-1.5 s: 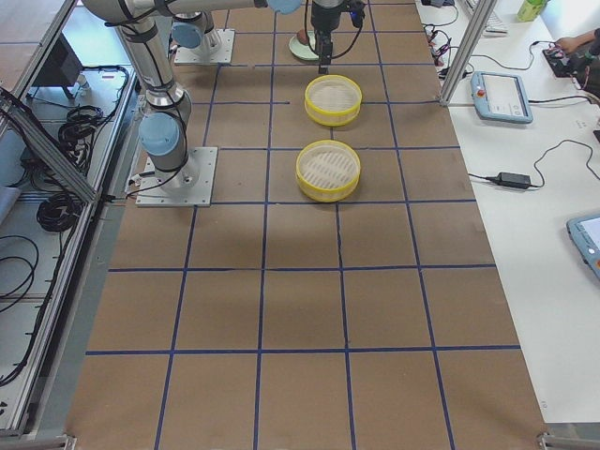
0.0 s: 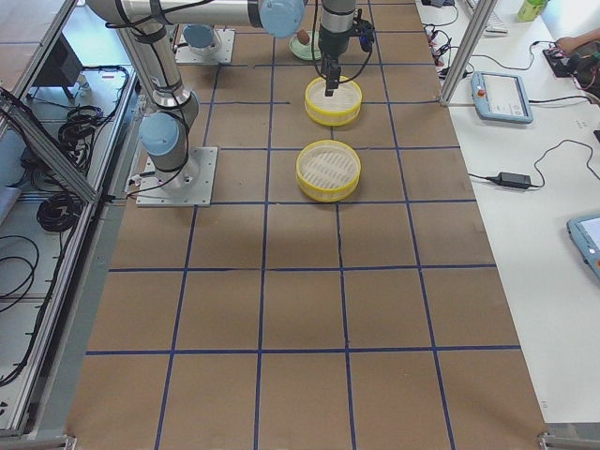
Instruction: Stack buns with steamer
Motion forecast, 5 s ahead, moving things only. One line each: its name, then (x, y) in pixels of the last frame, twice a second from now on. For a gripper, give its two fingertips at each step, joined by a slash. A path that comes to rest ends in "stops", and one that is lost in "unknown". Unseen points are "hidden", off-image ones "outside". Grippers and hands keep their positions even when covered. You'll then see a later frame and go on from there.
yellow steamer tray: (328, 171) (328, 171) (328, 171) (328, 171) (328, 171) (328, 171) (341, 143) (354, 114) (357, 98) (348, 93) (339, 89)
white bun: hidden hidden hidden (329, 43) (331, 57) (332, 71) hidden hidden hidden hidden hidden
right gripper: (329, 97)/(331, 91) (340, 138)/(343, 132) (340, 172)/(343, 165) (338, 197)/(340, 190) (334, 196)/(337, 190) (331, 195)/(333, 190) (341, 165)/(343, 161) (351, 135)/(352, 131) (352, 117)/(353, 113) (343, 111)/(344, 107) (333, 105)/(335, 101)
left gripper: outside (324, 34)/(330, 32) (326, 38)/(331, 34) (328, 45)/(331, 40) (332, 60)/(330, 55) (336, 75)/(330, 69) (334, 62)/(330, 56) (333, 48)/(330, 43) (329, 41)/(328, 36) (324, 39)/(324, 35) (318, 38)/(321, 33)

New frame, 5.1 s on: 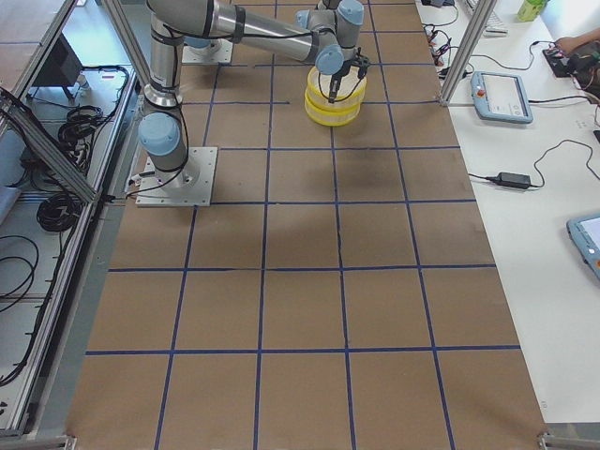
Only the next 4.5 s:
brown bun: hidden hidden hidden (334, 79) (340, 88) (344, 94) stops
right gripper: (331, 103)/(333, 99) (330, 104)/(332, 100) (329, 105)/(331, 100) (334, 108)/(336, 102) (328, 96)/(330, 90) (322, 84)/(323, 79) (320, 80)/(321, 75) (317, 77)/(318, 71) stops
left gripper: (317, 37)/(320, 33) (326, 43)/(327, 38) (338, 51)/(337, 45) (336, 59)/(335, 53) outside outside outside outside outside outside

